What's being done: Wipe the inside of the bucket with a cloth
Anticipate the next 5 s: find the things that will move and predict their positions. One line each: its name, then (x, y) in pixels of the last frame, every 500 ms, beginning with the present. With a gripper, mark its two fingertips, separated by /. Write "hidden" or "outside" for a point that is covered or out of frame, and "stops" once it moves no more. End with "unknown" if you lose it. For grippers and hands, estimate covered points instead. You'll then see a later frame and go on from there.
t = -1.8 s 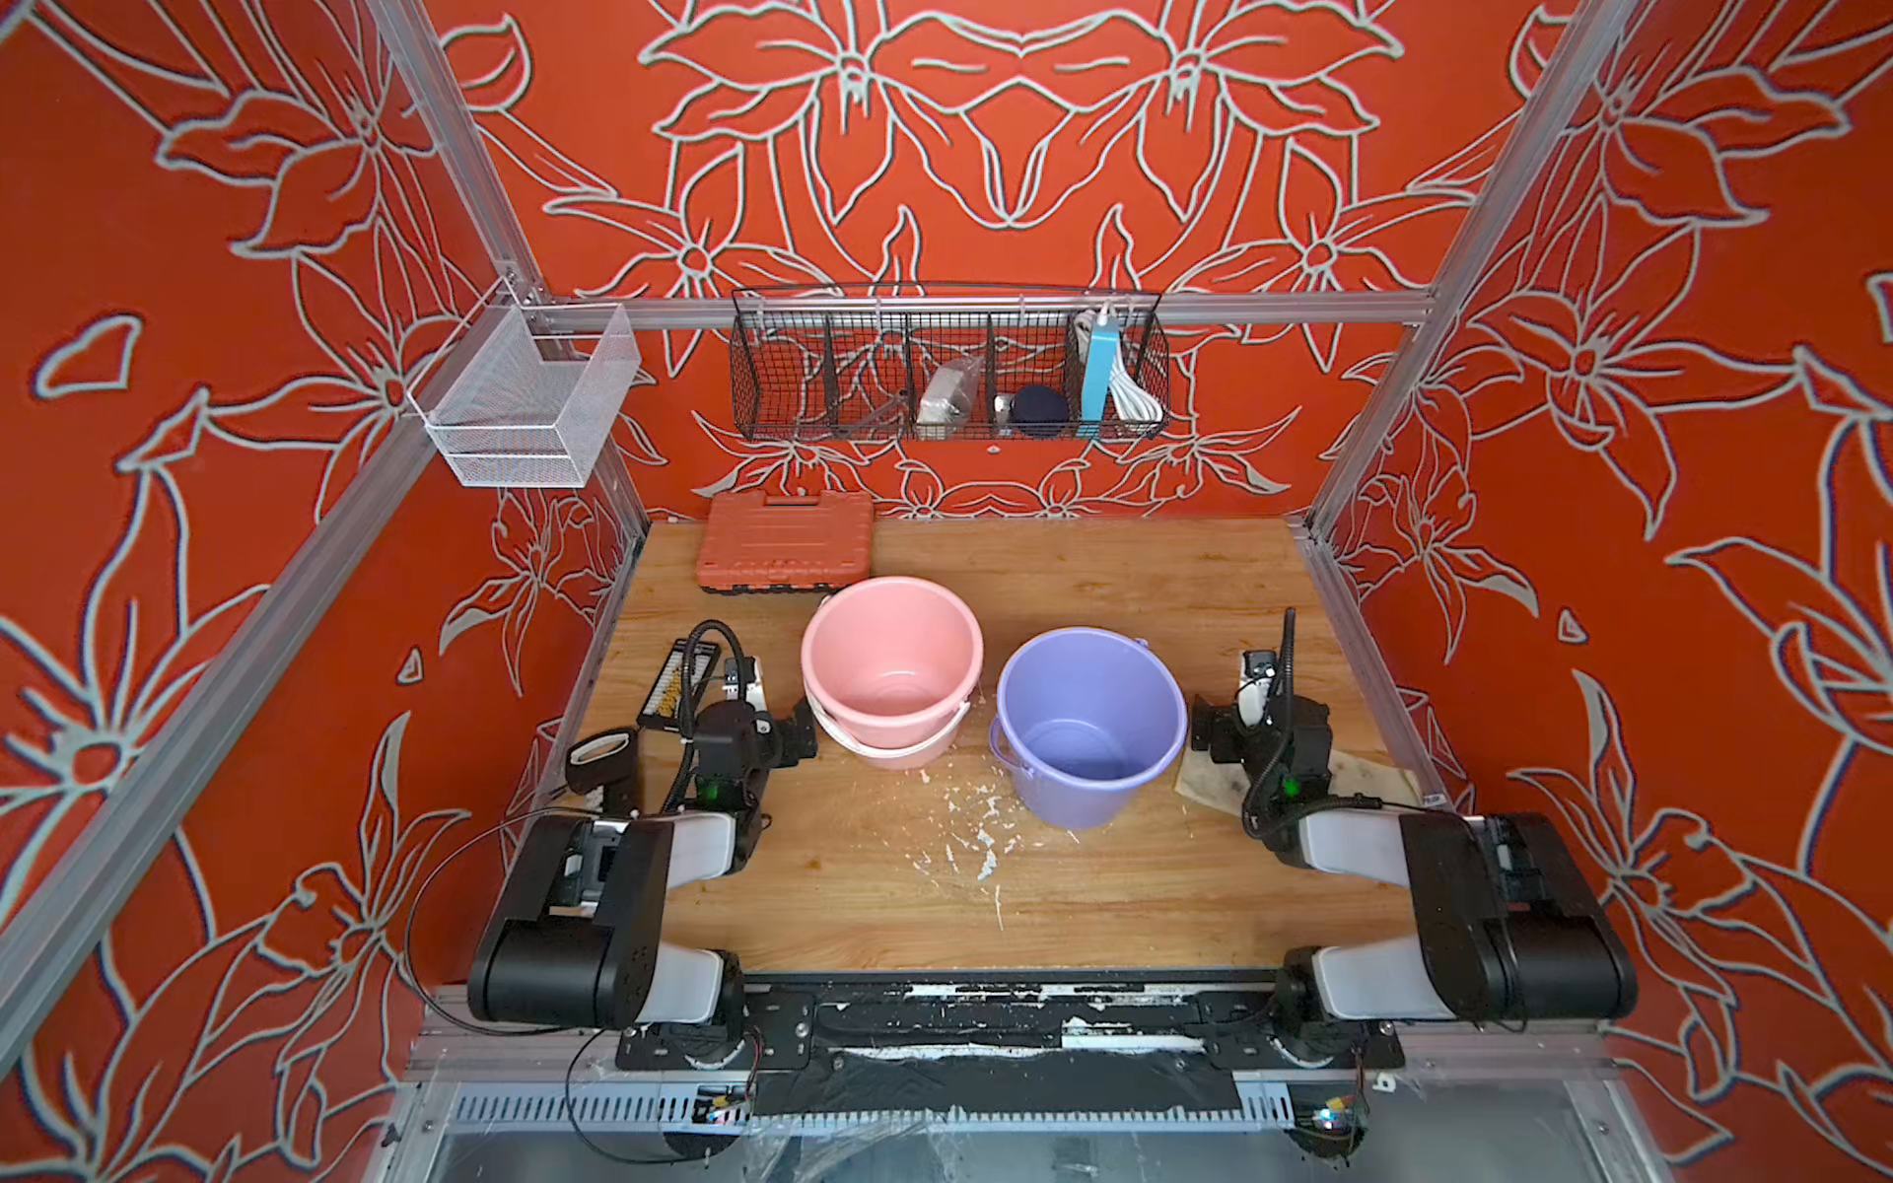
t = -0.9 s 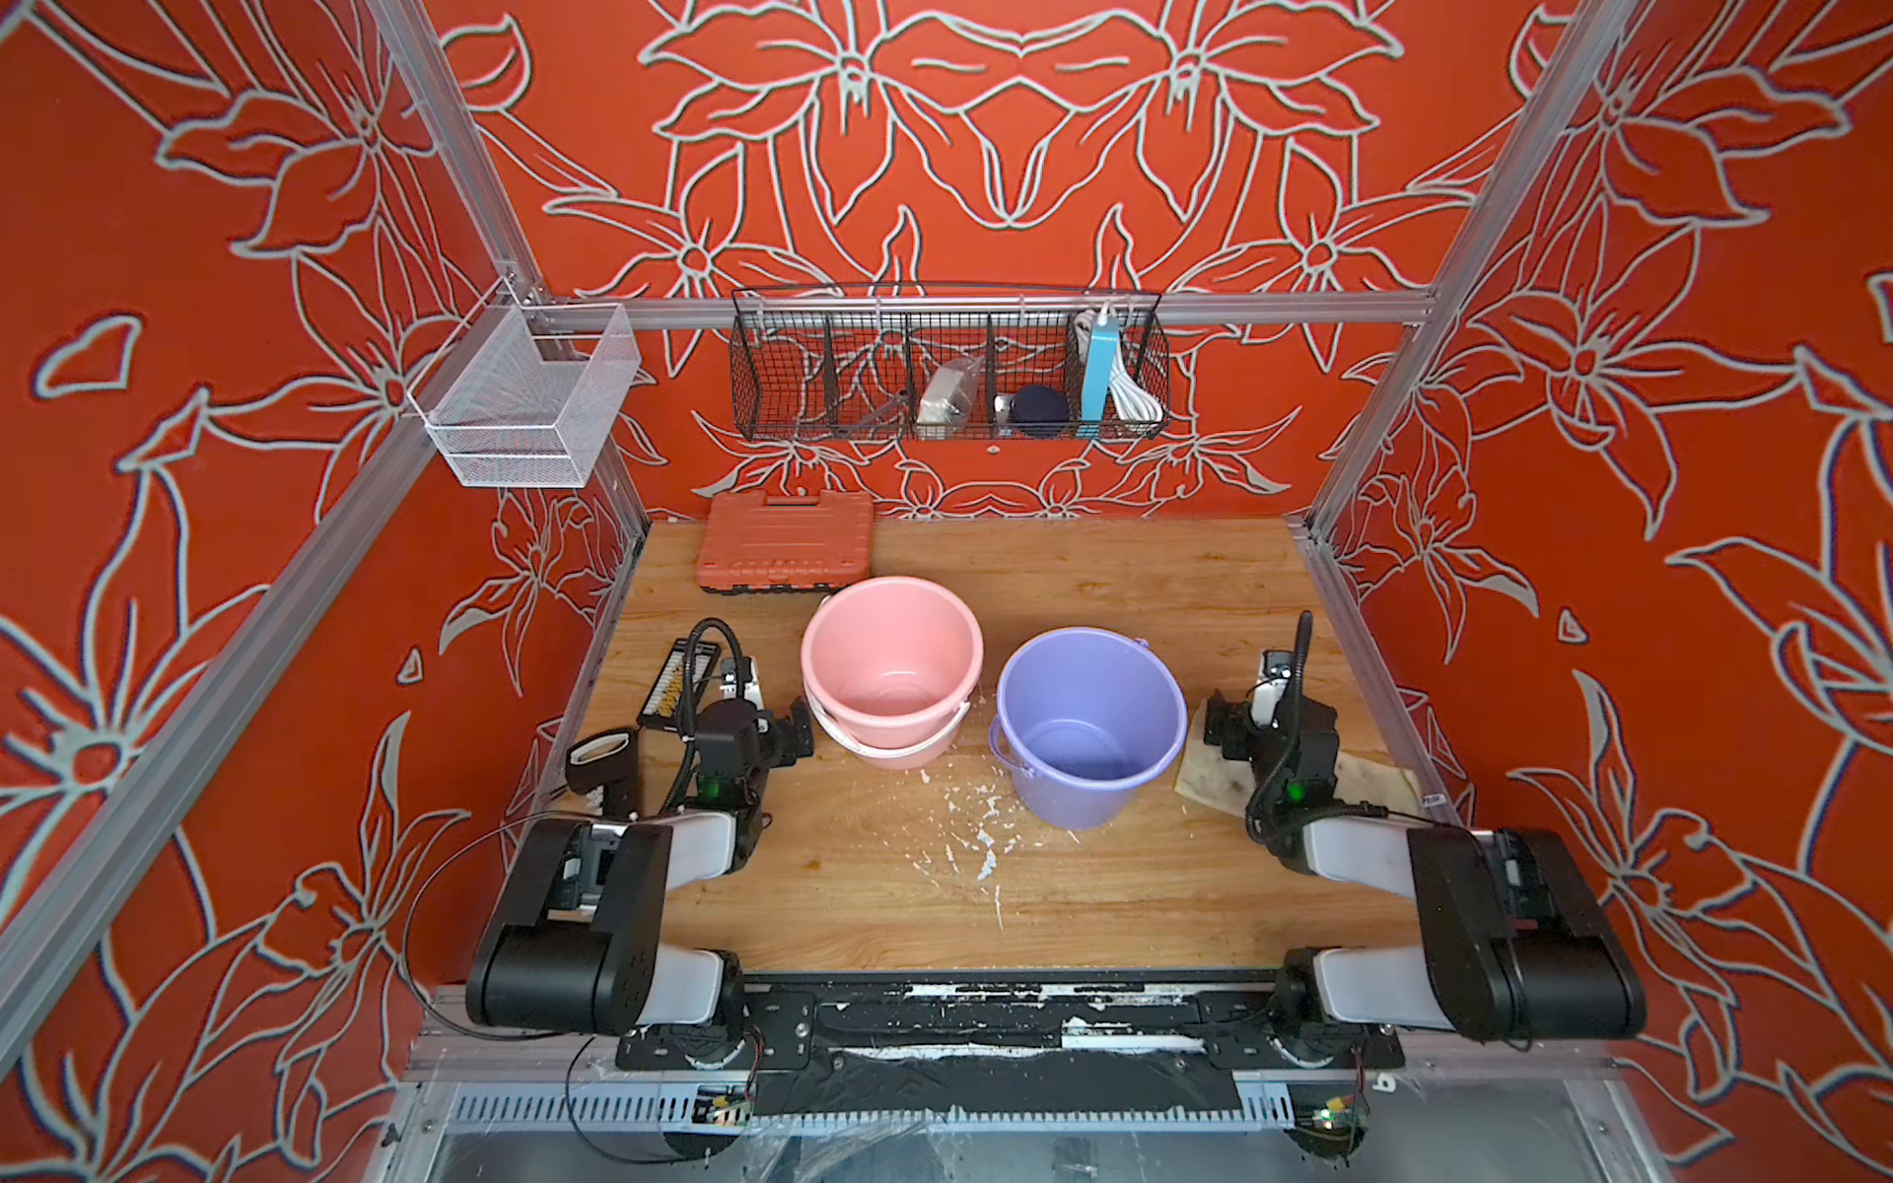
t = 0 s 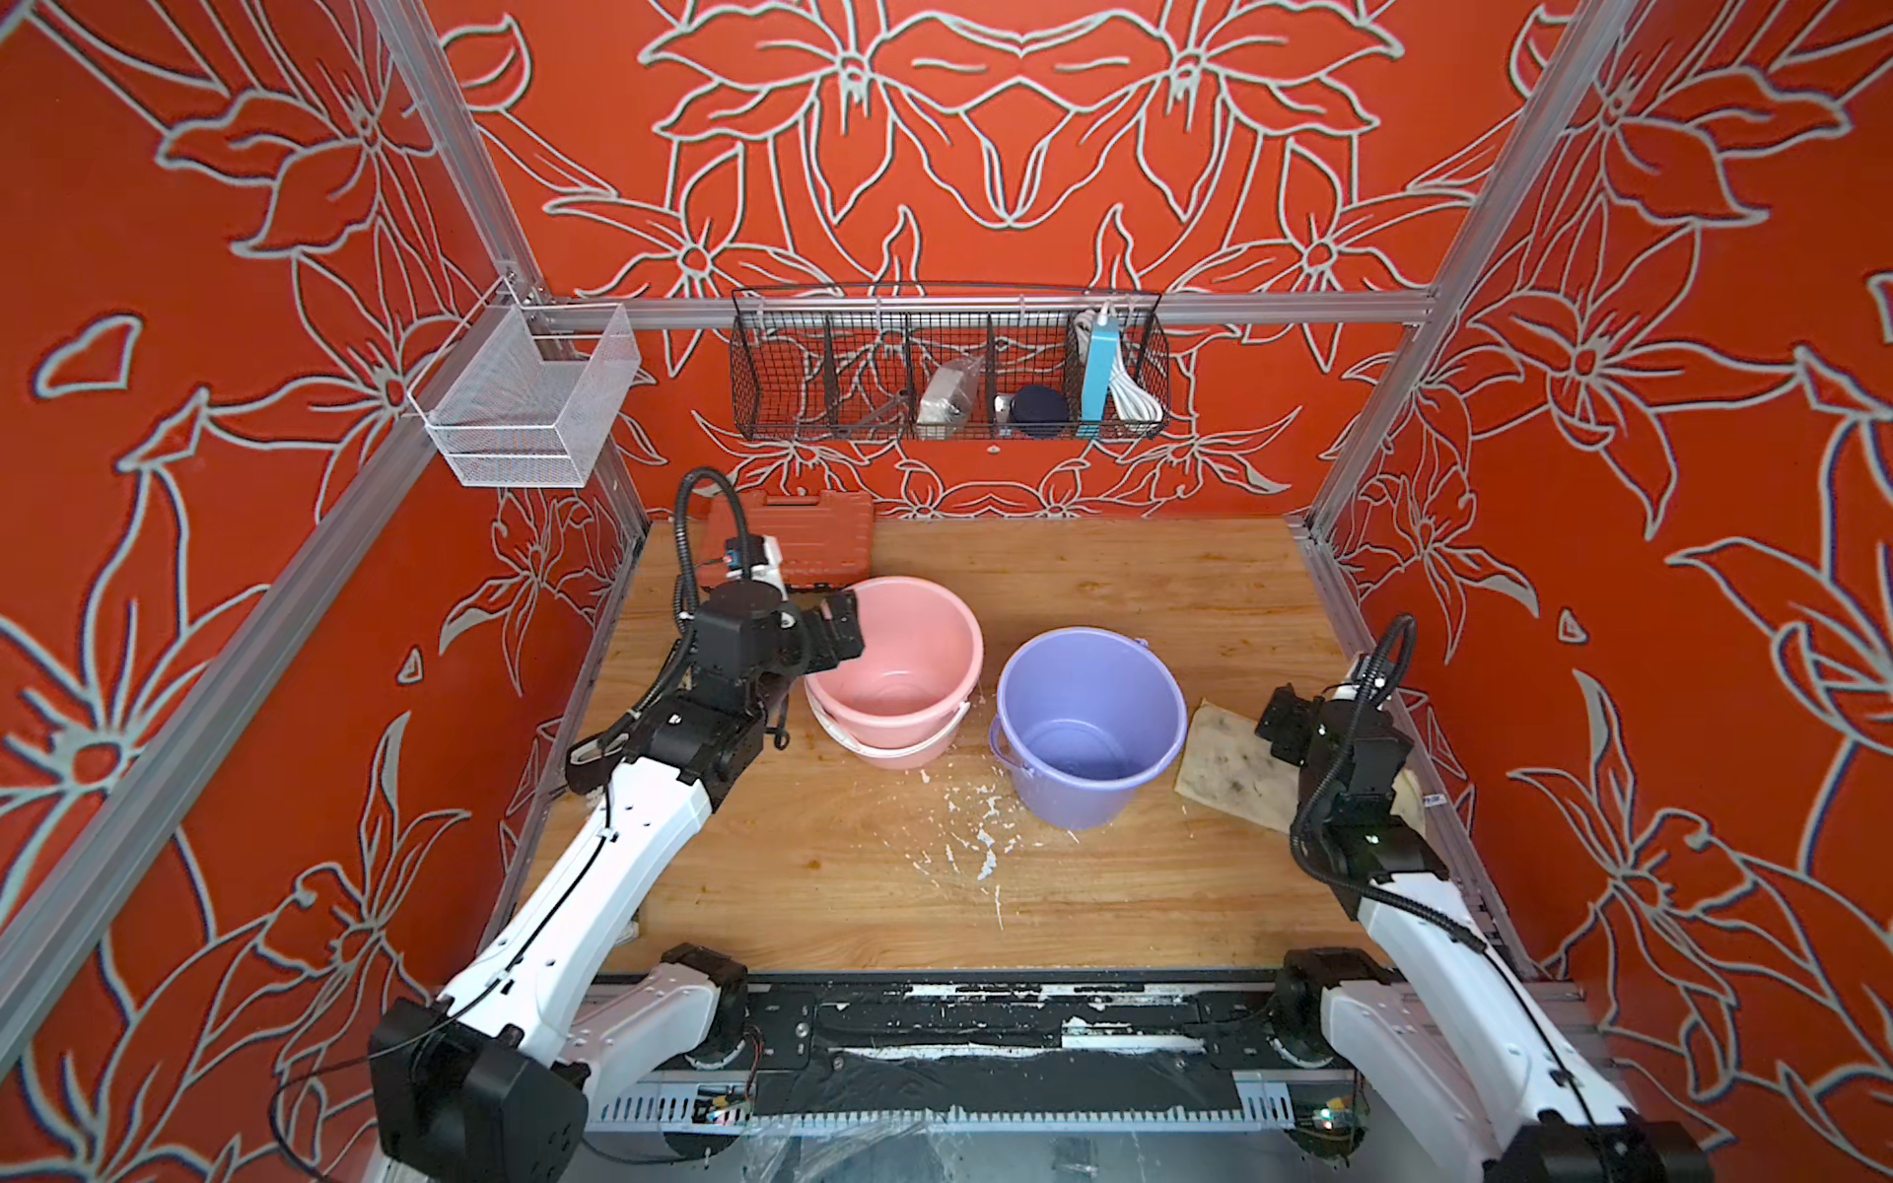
beige cloth: (1301, 787) (1301, 787) (1301, 787) (1301, 787) (1301, 787) (1301, 787) (1301, 787) (1301, 785) (1296, 782) (1307, 713) (1268, 657)
robot's left gripper: (782, 612)/(857, 596) (950, 645)/(1020, 648) (1026, 650)/(1101, 666) (1015, 641)/(1089, 661) (1002, 656)/(1062, 671) (1011, 676)/(1047, 684) (1016, 684)/(1033, 688) (1027, 685)/(1033, 686) (1029, 680)/(1035, 681) (1028, 677)/(1033, 678) (1050, 661)/(1056, 662)
robot's right gripper: (1288, 688)/(1371, 719) (1301, 683)/(1385, 718) (1293, 699)/(1371, 736) (1276, 723)/(1349, 763) (1271, 750)/(1343, 790) (1284, 762)/(1356, 806) (1286, 768)/(1357, 811) (1274, 763)/(1343, 803) (1305, 777)/(1308, 779) (1323, 688)/(1326, 691) (1266, 645)/(1268, 646)

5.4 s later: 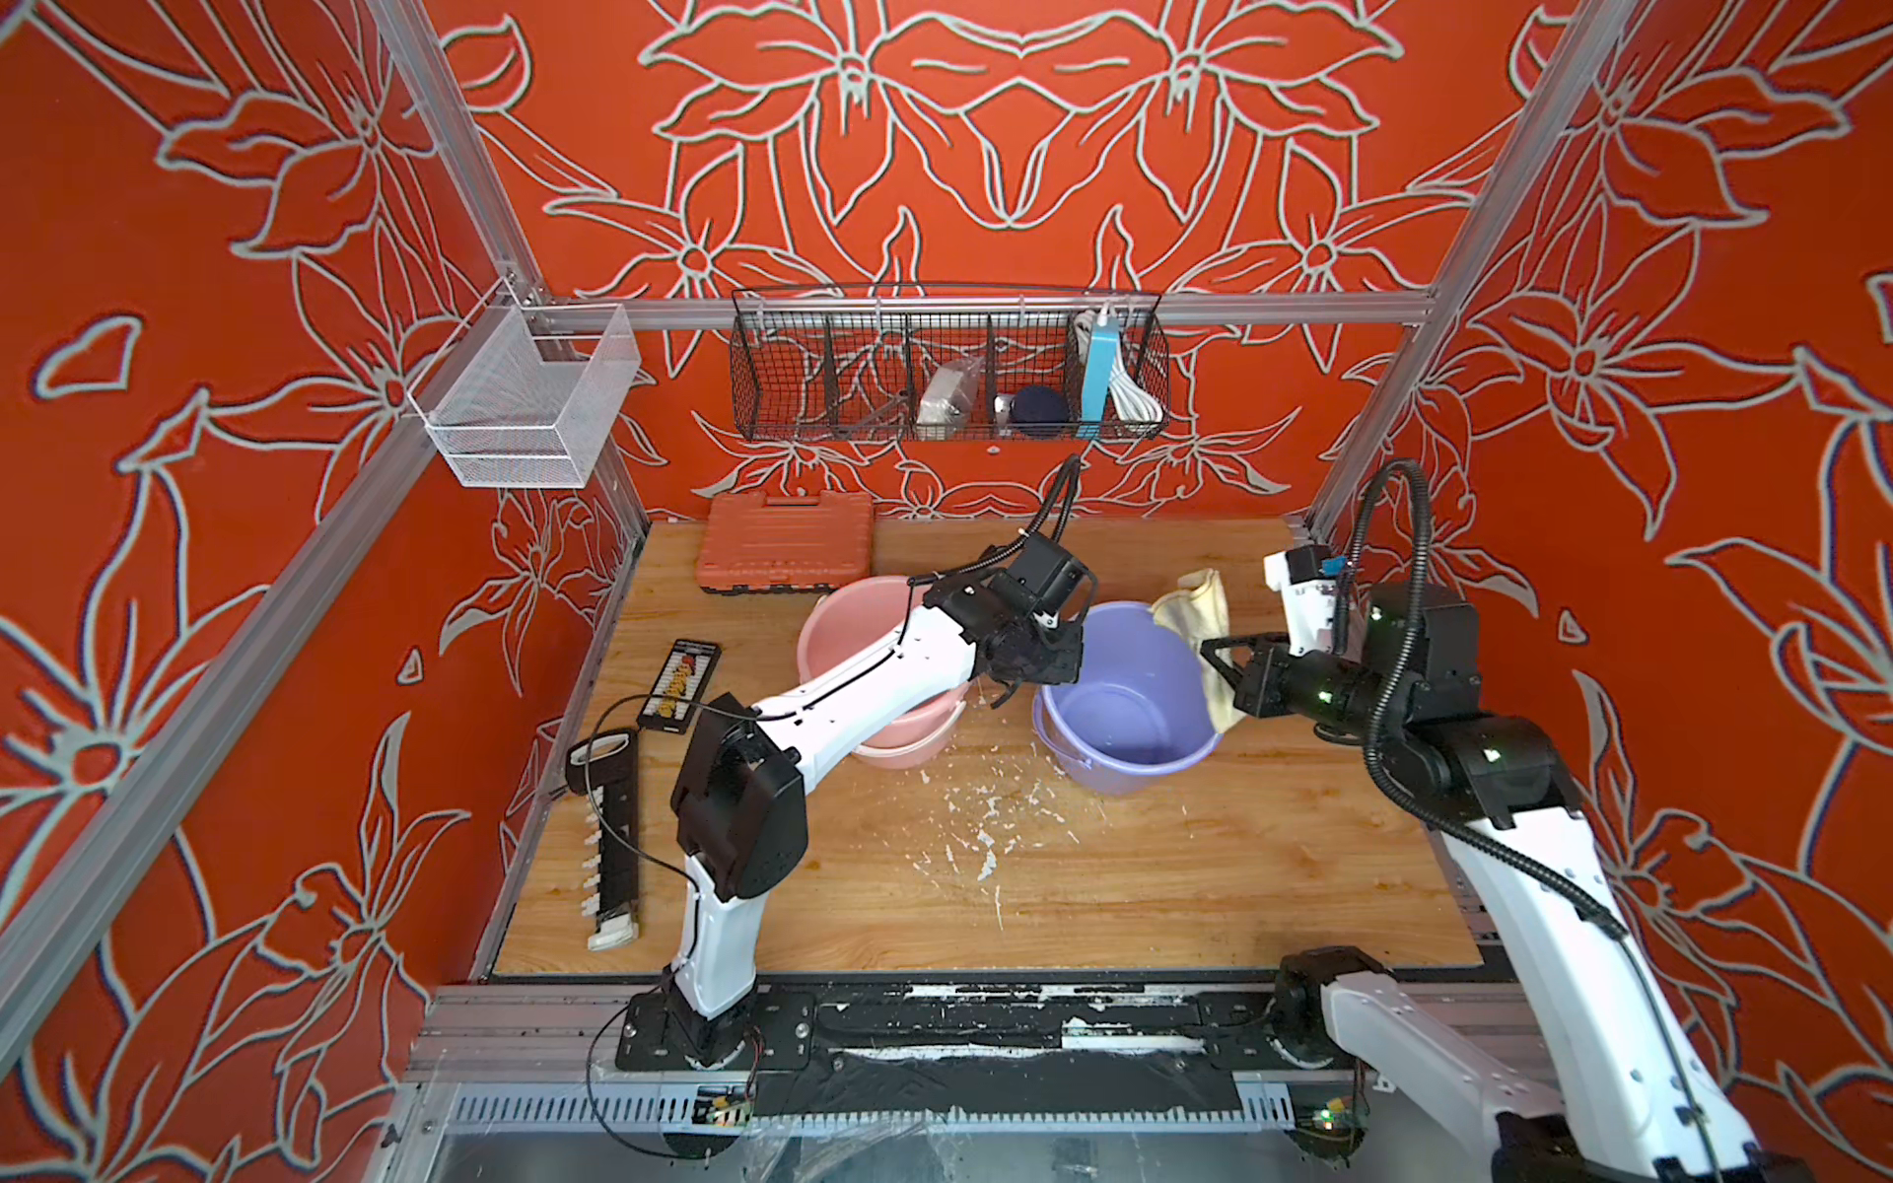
purple bucket: (1130, 698) (1129, 709) (1128, 721) (1125, 724) (1120, 716) (1114, 707) (1102, 693) (1091, 679) stops
beige cloth: (1204, 642) (1173, 676) (1142, 710) (1122, 730) (1115, 728) (1109, 725) (1099, 716) (1089, 706) stops
robot's left gripper: (1059, 664)/(1064, 664) (1058, 673)/(1064, 673) (1052, 688)/(1059, 688) (1042, 695)/(1048, 695) (1038, 694)/(1044, 693) (1037, 681)/(1043, 681) (1030, 668)/(1036, 668) (1023, 667)/(1029, 666) stops
robot's right gripper: (1198, 648)/(1201, 648) (1148, 683)/(1152, 683) (1139, 710)/(1142, 710) (1130, 716)/(1133, 715) (1120, 715)/(1123, 714) (1115, 737)/(1118, 736) (1117, 711)/(1121, 710) (1097, 727)/(1100, 726) (1033, 736)/(1035, 736) (1091, 731)/(1094, 730) (1103, 726)/(1106, 725)

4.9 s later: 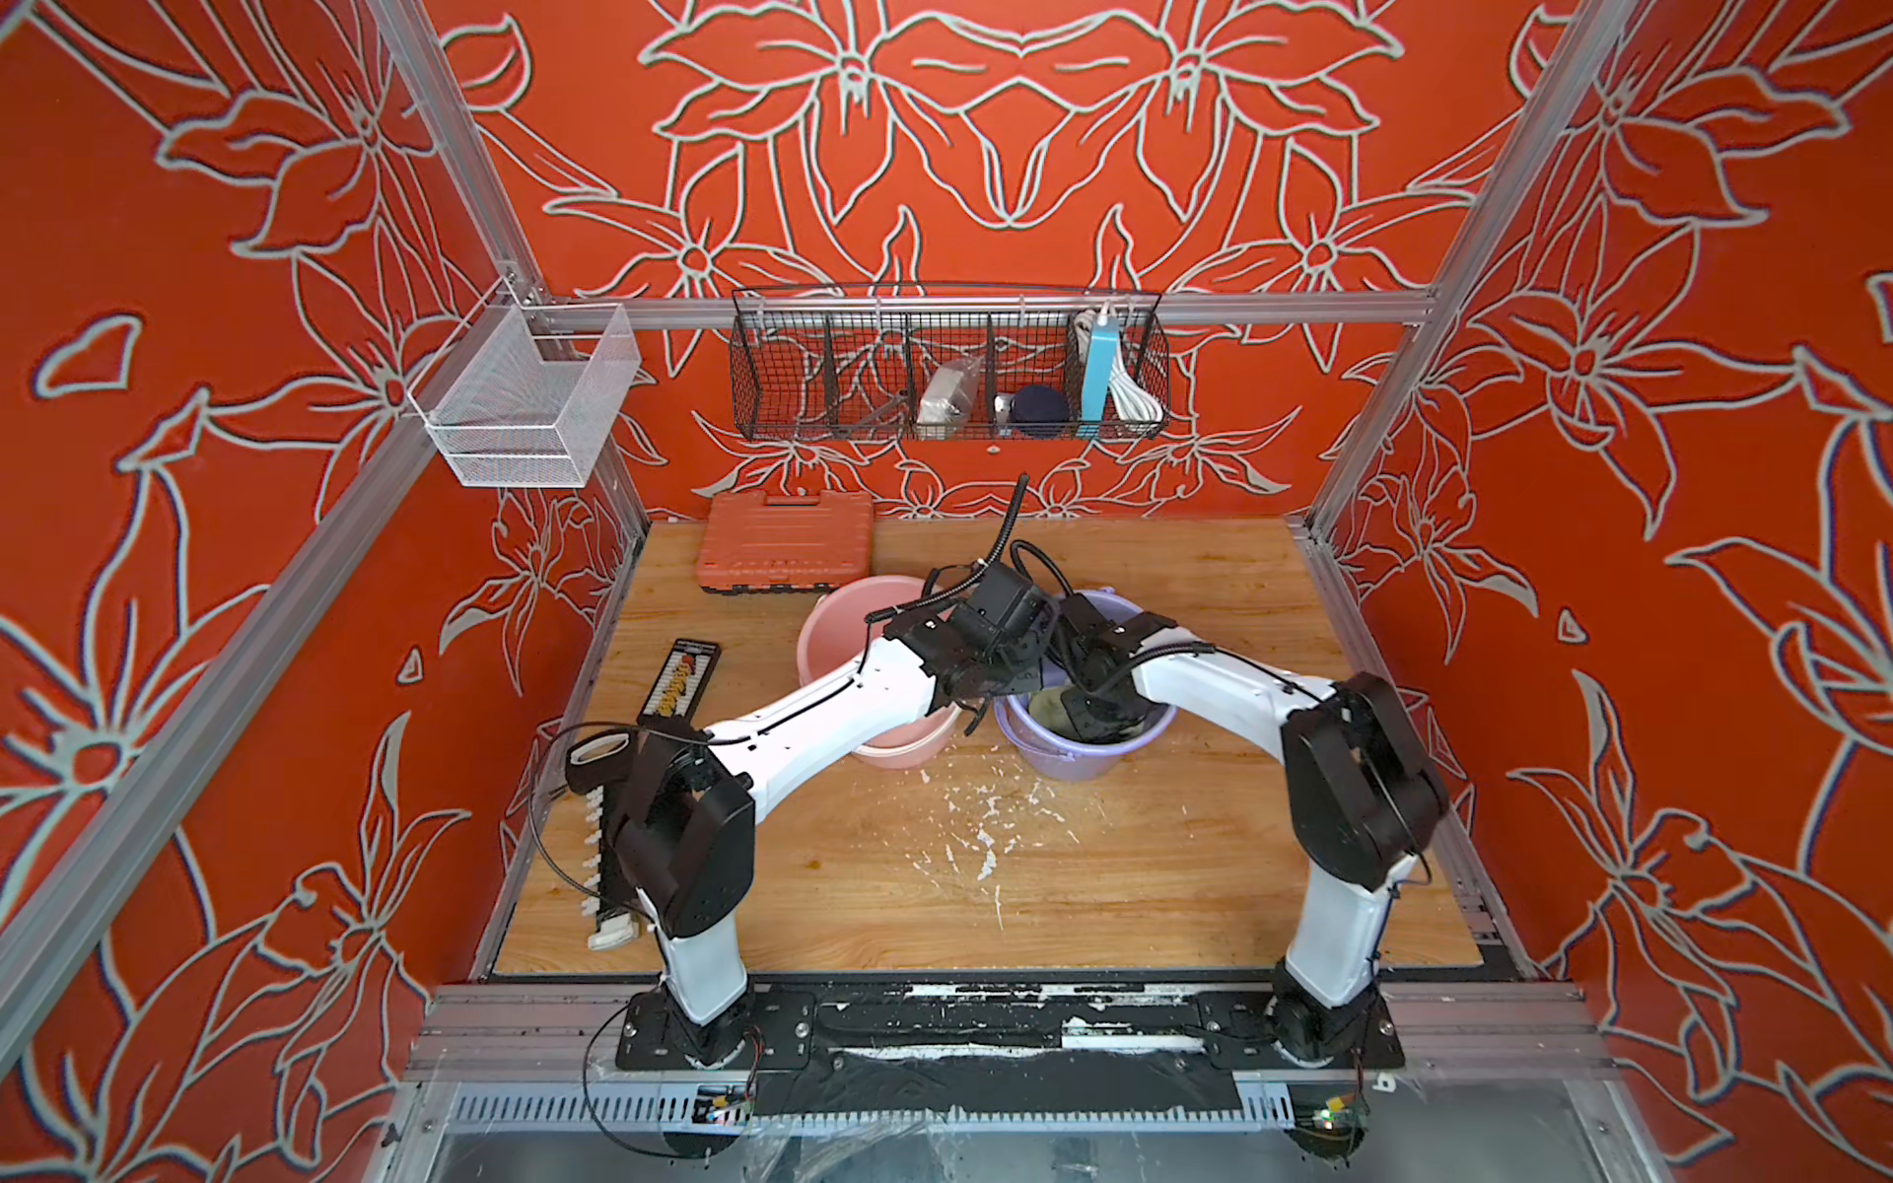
beige cloth: (1077, 710) (1074, 701) (1056, 710) (1069, 719) (1092, 726) (1083, 727) (1053, 719) (1090, 731) (1136, 760) (1150, 747) (1140, 696)
robot's right gripper: (1108, 720)/(1111, 718) (1057, 739)/(1060, 738) (1008, 722)/(1010, 722) (1037, 746)/(1040, 745) (1121, 717)/(1124, 716) (1072, 754)/(1074, 753) (1021, 722)/(1024, 721) (1114, 756)/(1117, 755) (1156, 766)/(1160, 765) (1238, 806)/(1242, 806) (1209, 677)/(1213, 677)

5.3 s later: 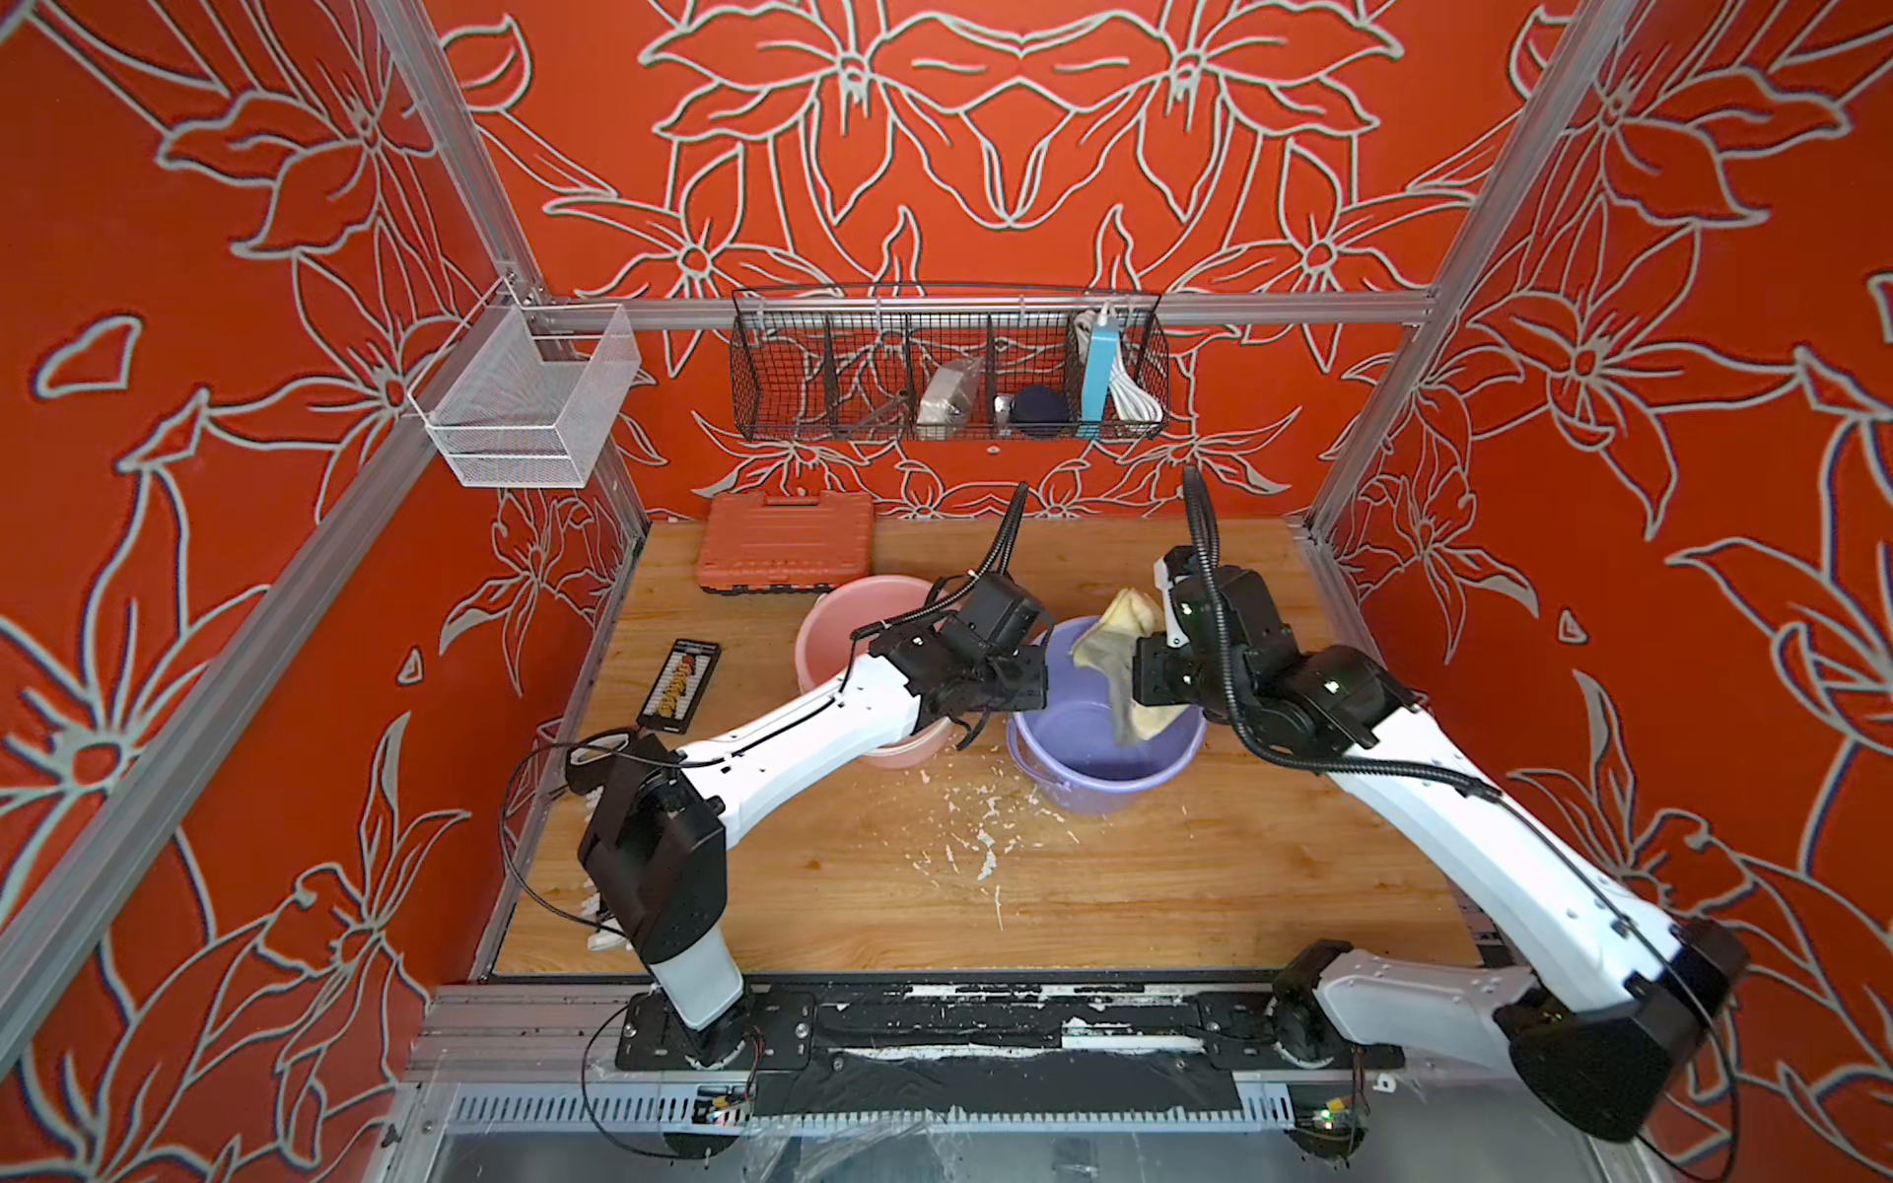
purple bucket: (1106, 713) (1107, 718) (1101, 713) (1098, 713) (1077, 695) (1071, 695) (1089, 700) (1098, 722) (1068, 709) stops
beige cloth: (1133, 662) (1091, 681) (1068, 693) (1080, 680) (1116, 685) (1106, 727) (1085, 705) (1087, 714) (1090, 718) (1077, 704) (1079, 707)
robot's left gripper: (1029, 682)/(1035, 682) (1034, 687)/(1040, 687) (1021, 683)/(1027, 682) (1019, 684)/(1025, 683) (996, 662)/(1002, 662) stops
robot's right gripper: (1137, 653)/(1141, 653) (1095, 657)/(1099, 657) (1030, 667)/(1033, 667) (1054, 650)/(1057, 649) (1124, 649)/(1127, 648) (1106, 745)/(1109, 744) (1076, 681)/(1079, 680) (1084, 683)/(1087, 681) (1095, 710)/(1098, 708) (1071, 697)/(1074, 695) (1082, 708)/(1085, 706)

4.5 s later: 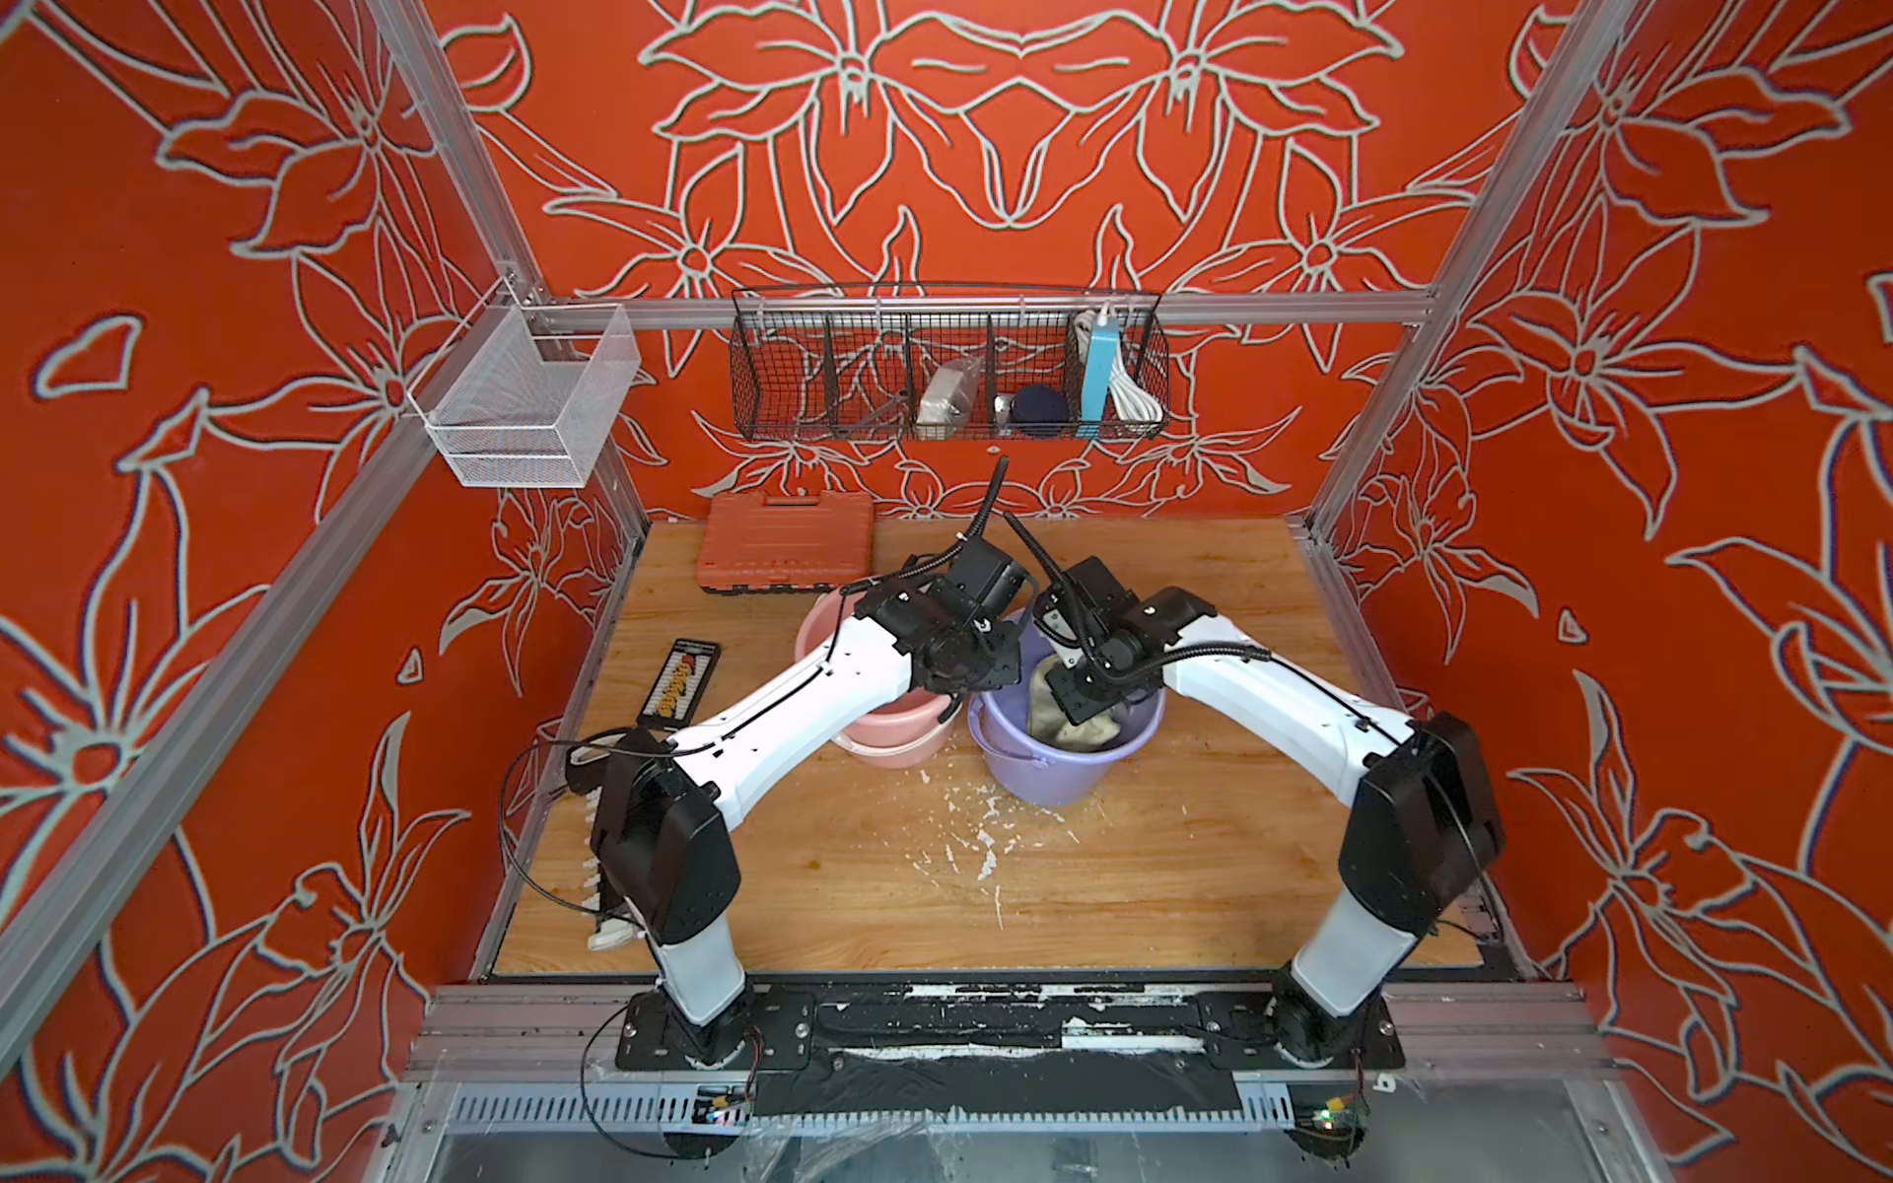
robot's right gripper: (1072, 698)/(1075, 696) (1080, 707)/(1083, 705) (1099, 713)/(1102, 712) (1066, 733)/(1069, 732) (1029, 720)/(1031, 720) (1106, 715)/(1109, 713) (1102, 731)/(1105, 730) (1025, 741)/(1028, 741) (1010, 728)/(1012, 728) (1018, 736)/(1020, 736) (1038, 682)/(1040, 682)

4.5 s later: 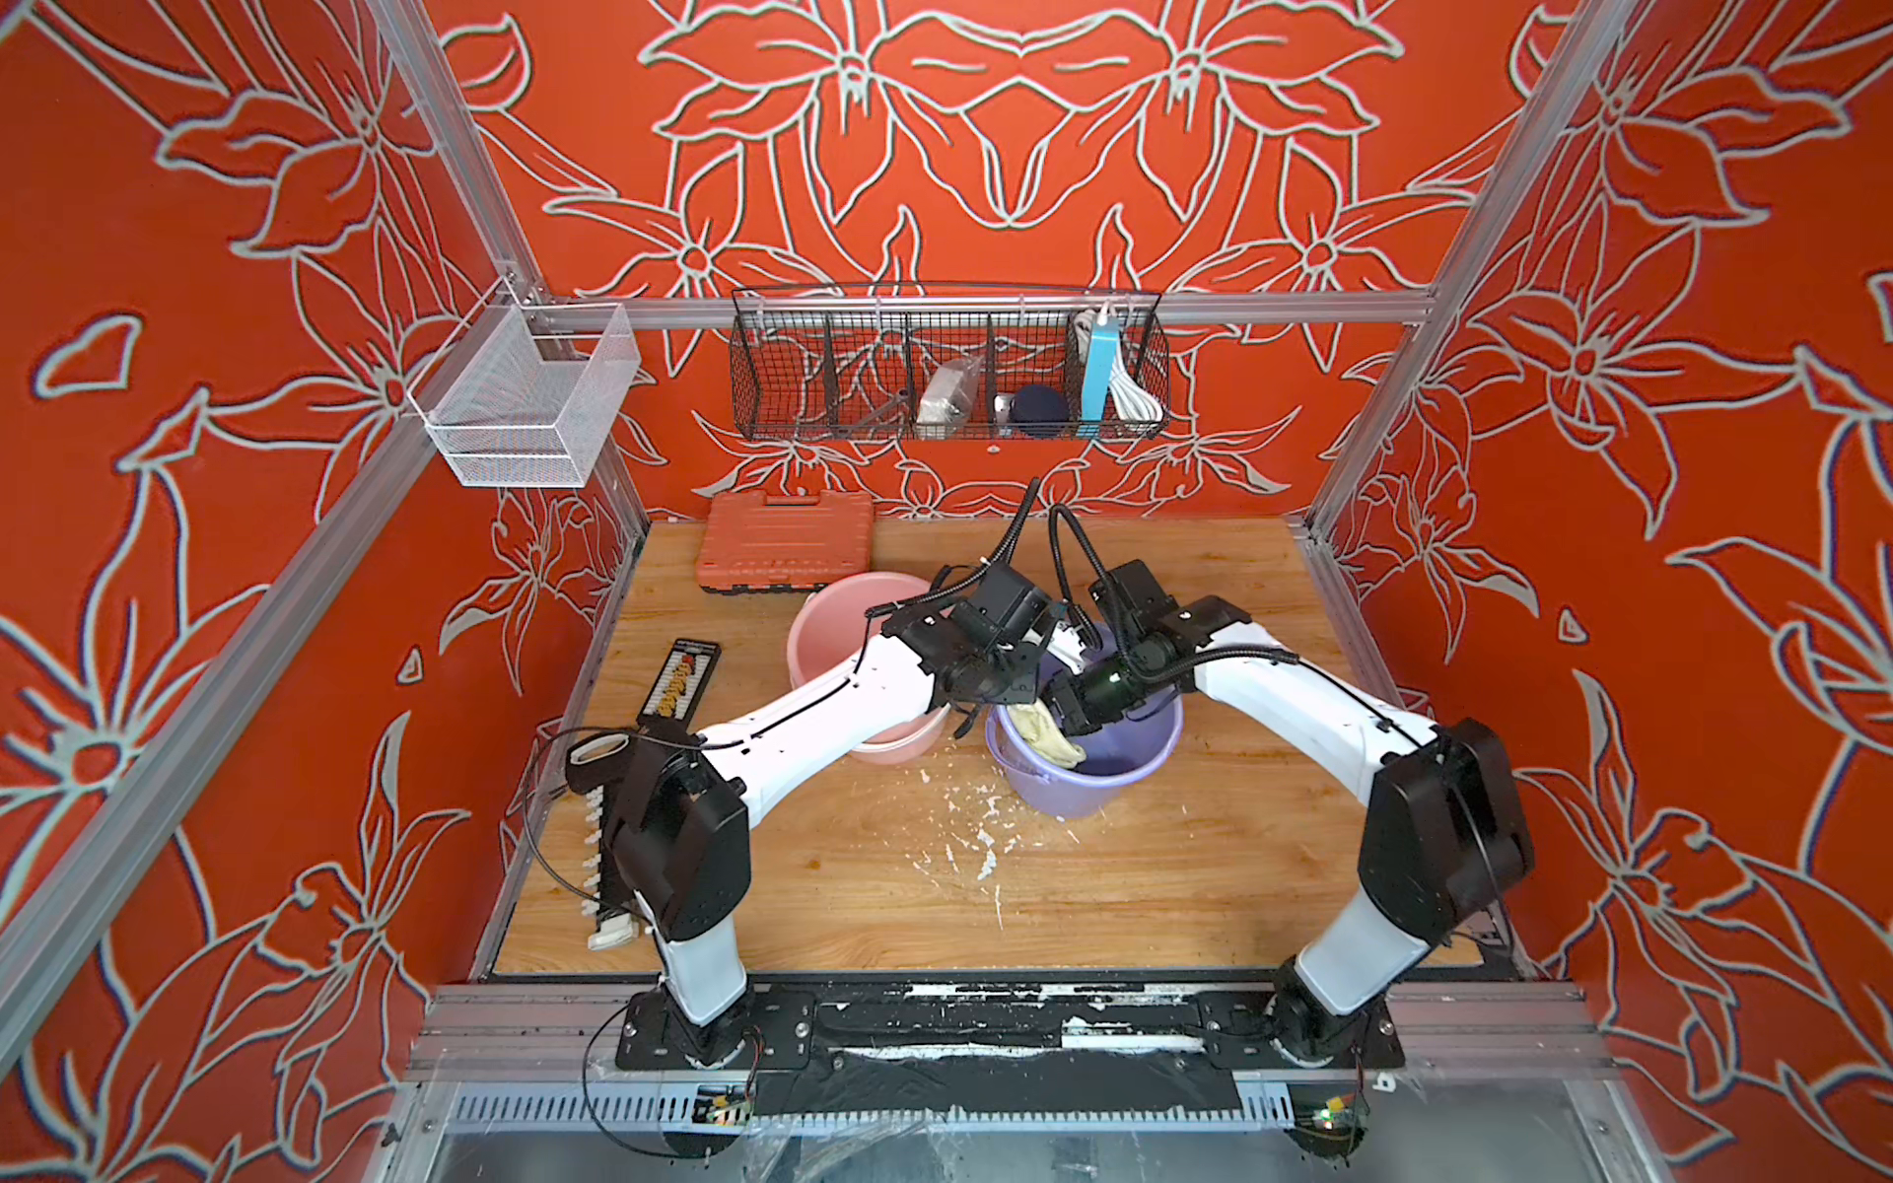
beige cloth: (1047, 725) (1045, 712) (1043, 699) (1044, 687) (1059, 674) (1057, 668) (1092, 681) (1104, 709) (1094, 728) (1120, 715) (1233, 710)
robot's right gripper: (1018, 736)/(1020, 736) (1037, 683)/(1040, 682) (1021, 672)/(1024, 671) (1007, 678)/(1009, 677) (1045, 656)/(1048, 656) (1014, 651)/(1016, 651) (1093, 643)/(1097, 642) (1127, 707)/(1131, 705) (1080, 749)/(1083, 748) (1152, 726)/(1155, 725) (1261, 704)/(1266, 704)

